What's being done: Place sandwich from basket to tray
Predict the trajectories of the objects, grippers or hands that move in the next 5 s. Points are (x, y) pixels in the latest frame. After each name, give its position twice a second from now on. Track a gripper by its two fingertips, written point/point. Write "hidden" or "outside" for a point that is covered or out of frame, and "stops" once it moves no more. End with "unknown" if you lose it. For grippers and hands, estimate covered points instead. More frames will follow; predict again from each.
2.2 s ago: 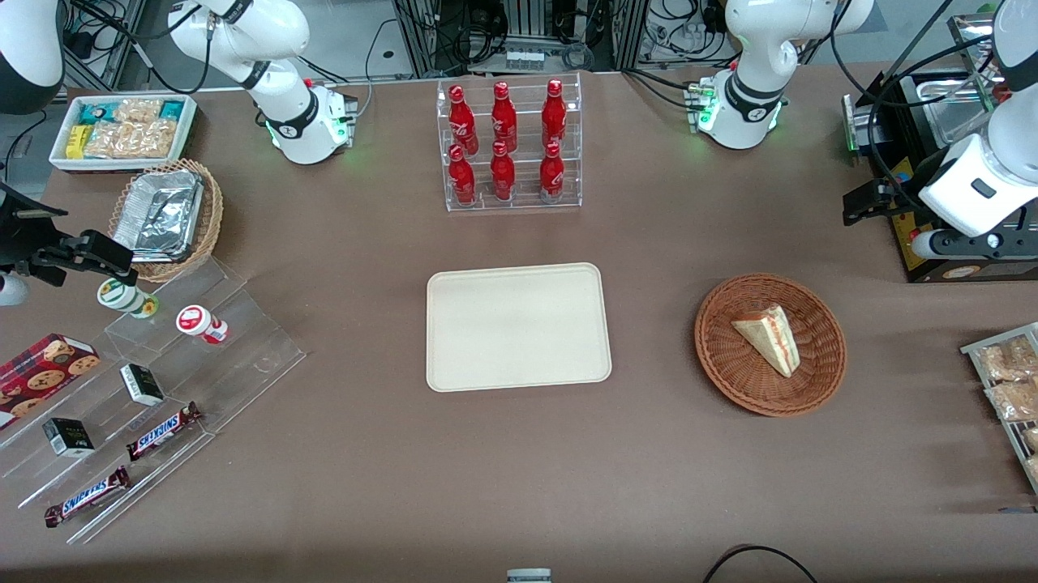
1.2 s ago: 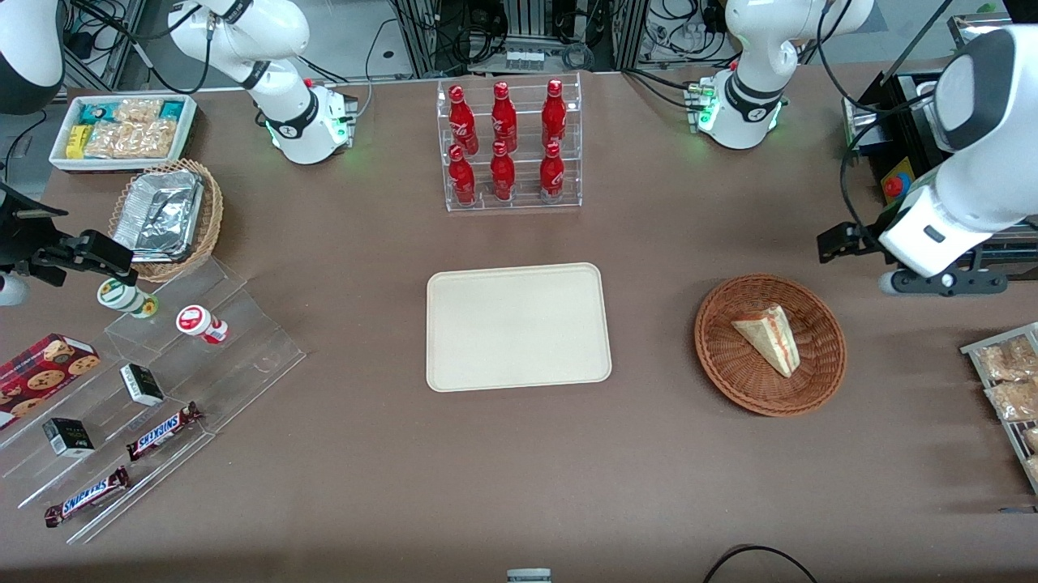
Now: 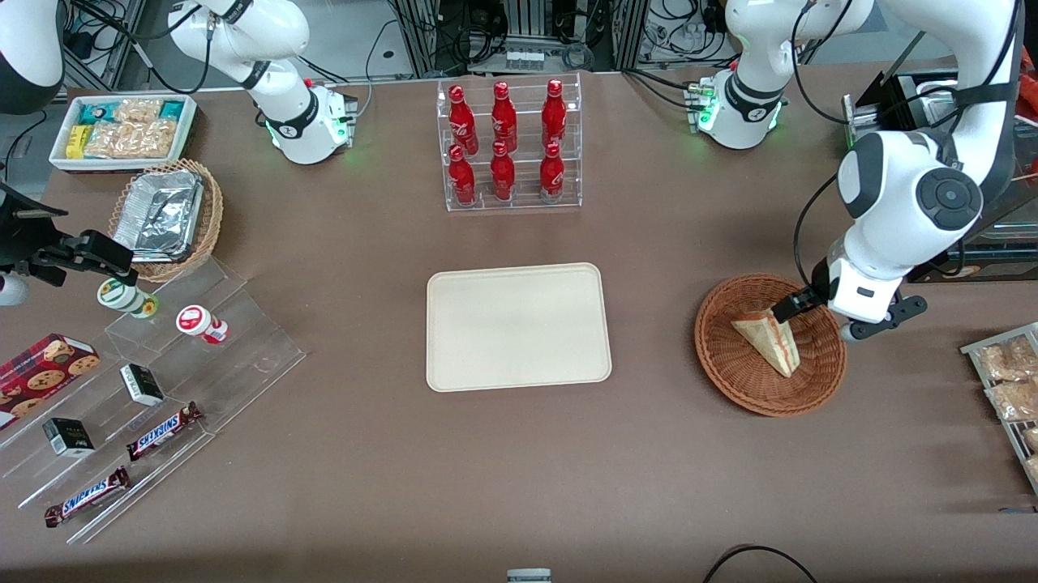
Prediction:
triangular sandwich: (770, 337) (770, 337) (770, 337) (770, 337) (770, 337) (771, 336) (773, 331) (751, 321) (677, 317) (613, 321) (573, 324)
gripper: (780, 318)/(822, 299) (767, 333)/(800, 305) (759, 327)/(796, 304) (756, 330)/(792, 307) (751, 335)/(785, 312) (756, 329)/(774, 317) (766, 320)/(775, 314) (752, 308)/(759, 305) (670, 291)/(678, 289) (603, 295)/(611, 294) (555, 300)/(562, 299)

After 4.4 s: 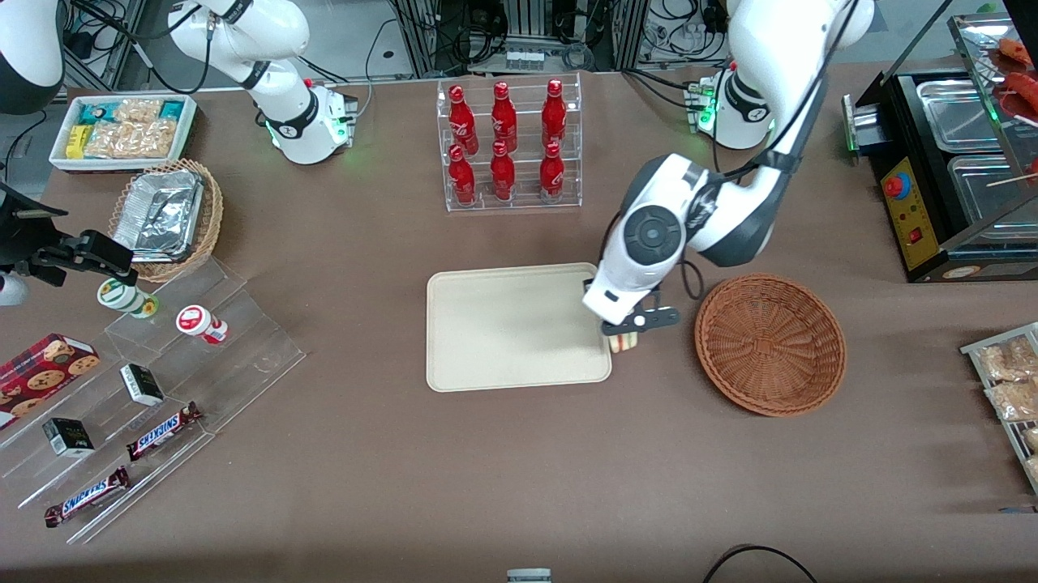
triangular sandwich: (620, 321) (580, 324) (540, 327) (526, 332) stops
gripper: (613, 293)/(621, 291) (560, 299)/(567, 298) (533, 303)/(540, 302) (520, 312)/(526, 311) (514, 310)/(521, 309) (516, 310)/(523, 309) (503, 314)/(533, 308) (492, 309)/(537, 300) (534, 306)/(584, 299) (631, 312)/(687, 301) (746, 295)/(805, 298)

